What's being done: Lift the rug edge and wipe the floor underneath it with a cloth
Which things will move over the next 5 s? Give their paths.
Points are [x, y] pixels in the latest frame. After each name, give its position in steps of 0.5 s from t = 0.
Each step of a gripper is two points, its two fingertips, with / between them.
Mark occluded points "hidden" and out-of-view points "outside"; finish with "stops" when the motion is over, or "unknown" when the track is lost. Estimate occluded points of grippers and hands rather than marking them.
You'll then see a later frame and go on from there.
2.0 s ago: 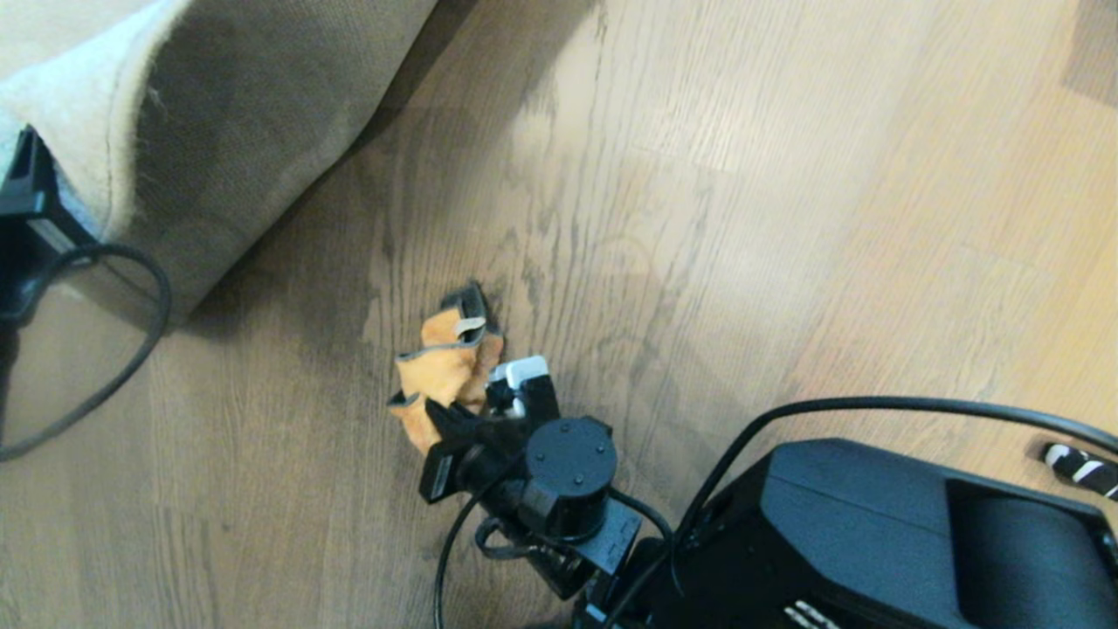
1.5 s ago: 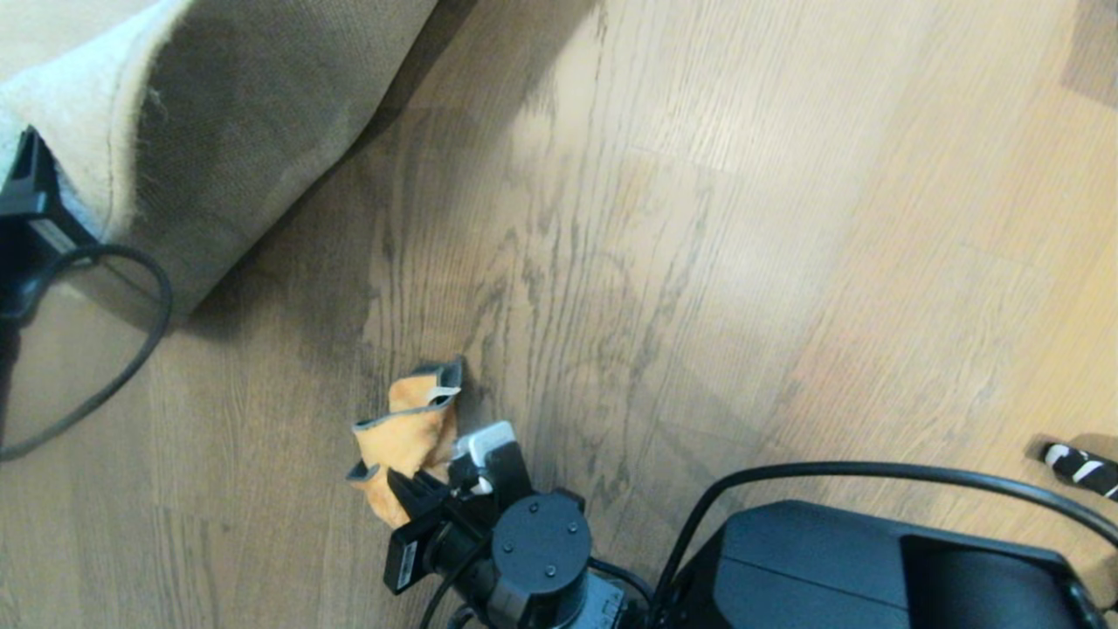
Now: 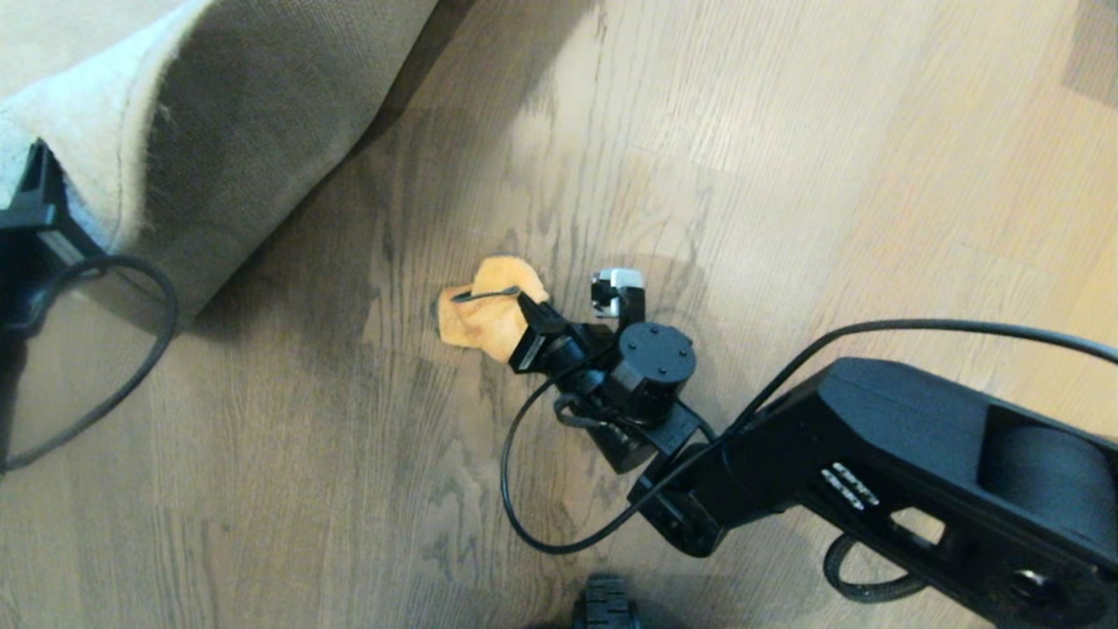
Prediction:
orange cloth: [493, 309] [543, 244] [608, 187] [708, 128] [811, 101] [912, 104] [1003, 171] [1091, 271] [1085, 368] [1053, 367] [1019, 352]
robot's left gripper: outside/[50, 175] outside/[53, 176] outside/[54, 178] outside/[57, 183] outside/[58, 185] outside/[63, 187] outside/[66, 189] outside/[70, 198] outside/[77, 208] stops
robot's right gripper: [523, 293]/[525, 293] [588, 230]/[589, 230] [655, 178]/[657, 178] [745, 122]/[746, 123] [872, 59]/[874, 59] [969, 61]/[971, 61] [1080, 152]/[1082, 152] outside outside outside [1106, 406]/outside

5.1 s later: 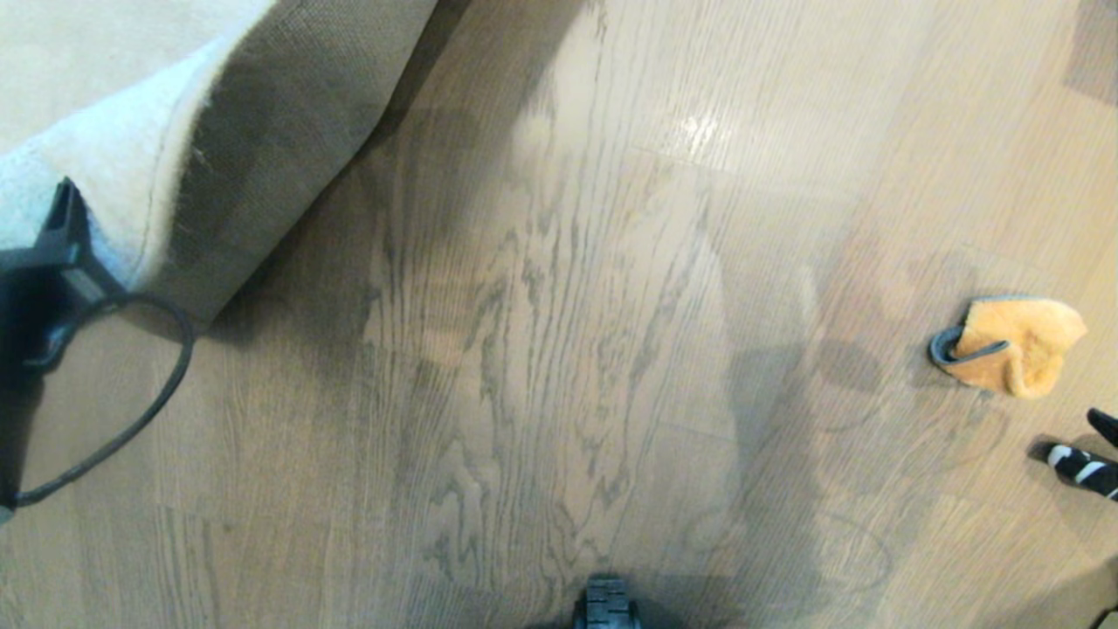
robot's left gripper: outside/[79, 215] outside/[80, 219] outside/[80, 220] [3, 230]/[84, 222] [13, 249]/[93, 241] [17, 257]/[96, 249] [25, 263]/[103, 256] [33, 266]/[110, 259] [35, 267]/[111, 260] [25, 273]/[102, 264] [26, 278]/[103, 269]
robot's right gripper: [1101, 412]/outside [1107, 413]/outside outside [1108, 456]/[1110, 455] [1086, 489]/[1088, 488] [1082, 588]/[1084, 588] outside outside outside outside outside

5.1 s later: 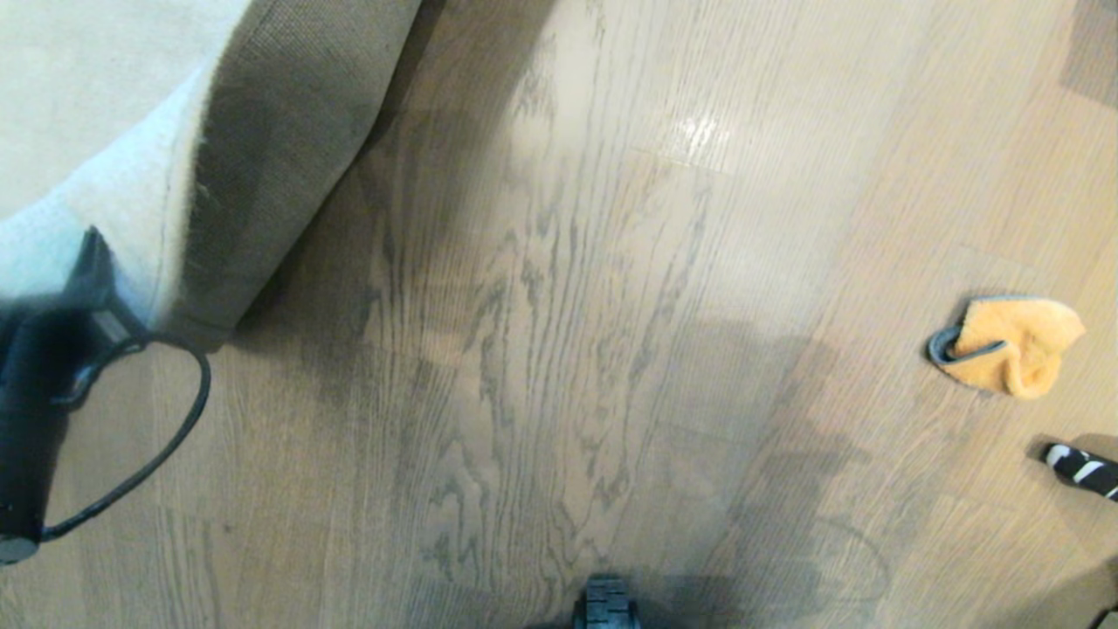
light grey rug: [180, 142] [179, 143] [178, 146] [174, 152] [171, 157] stops
robot's left gripper: [25, 278]/[102, 269] [28, 281]/[104, 272] [31, 296]/[107, 287] [33, 306]/[110, 297] [34, 338]/[110, 328] [27, 347]/[103, 335] [24, 360]/[99, 345] [23, 364]/[98, 348] [34, 365]/[108, 349] [22, 357]/[96, 340] [27, 356]/[102, 340]

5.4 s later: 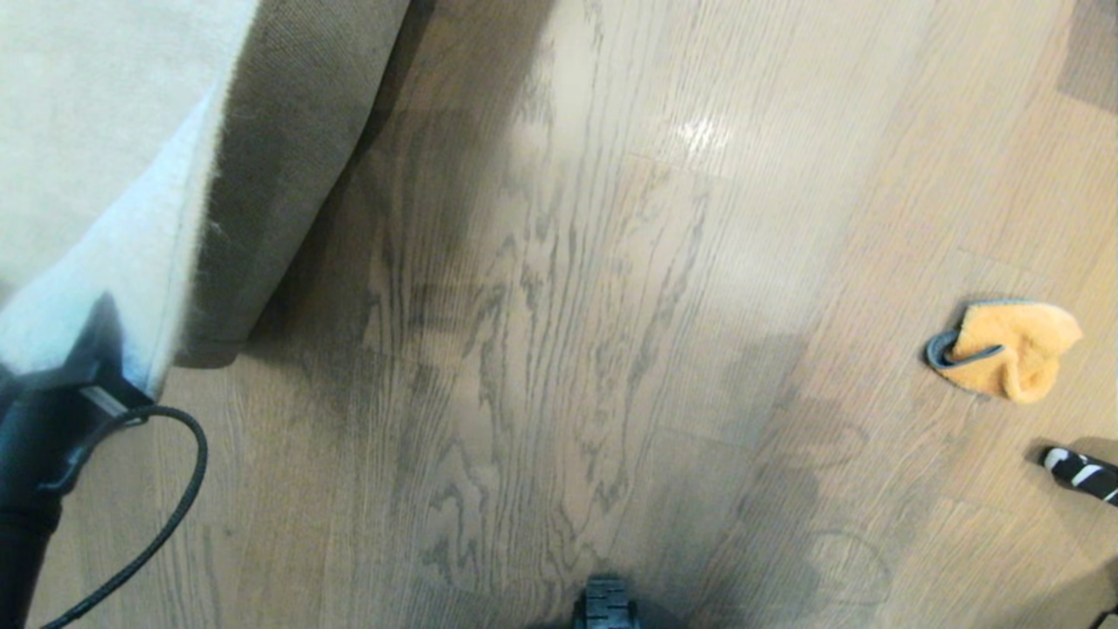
light grey rug: [169, 164] [165, 166] [160, 168] [162, 169] [211, 172] [328, 180] stops
robot's left gripper: [43, 353]/[116, 338] [44, 354]/[117, 339] [3, 364]/[80, 343] outside/[3, 345] outside/[20, 365] outside/[53, 376] [78, 472]/[170, 468] [226, 564]/[230, 565] [282, 527]/[286, 529] [393, 408]/[396, 409] [479, 384]/[482, 385]

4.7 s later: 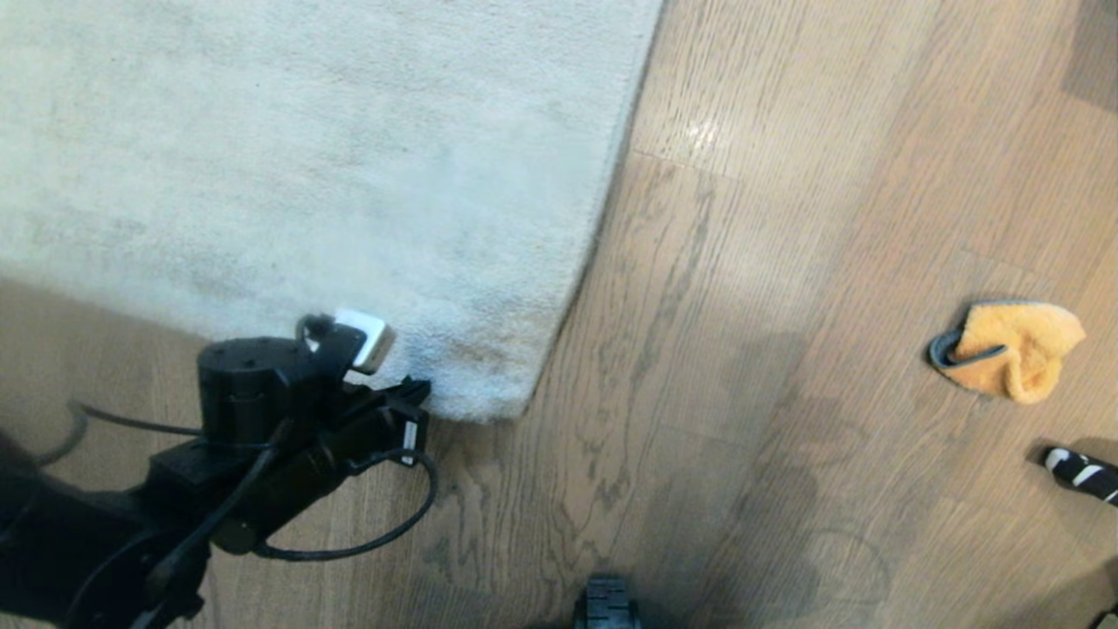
robot's left gripper: [422, 395]/[425, 397] [500, 388]/[502, 389] [515, 390]/[518, 391] [491, 368]/[493, 369] [444, 294]/[447, 295] [435, 198]/[438, 198] [473, 163]/[475, 164] [549, 228]/[552, 228] [583, 338]/[585, 338] [552, 402]/[554, 403] [506, 436]/[508, 437]

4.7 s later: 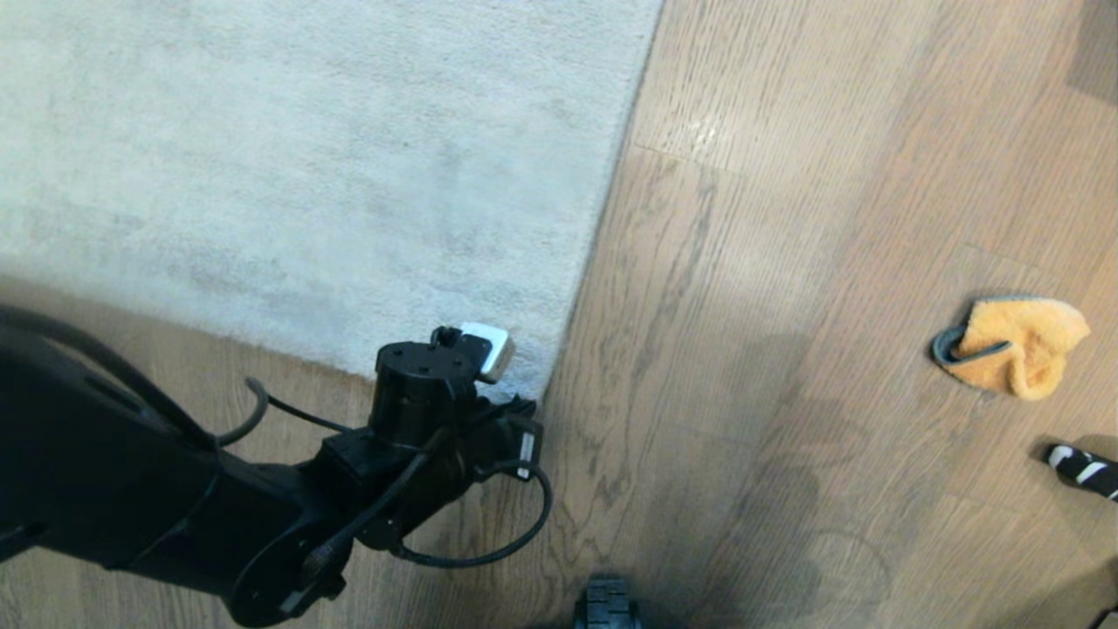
robot's left gripper: [533, 417]/[536, 417] [499, 437]/[501, 438] [489, 422]/[491, 423] [521, 448]/[523, 449] [464, 457]/[467, 458] [316, 475]/[319, 476] [154, 549]/[158, 549] [119, 612]/[122, 612] outside outside outside

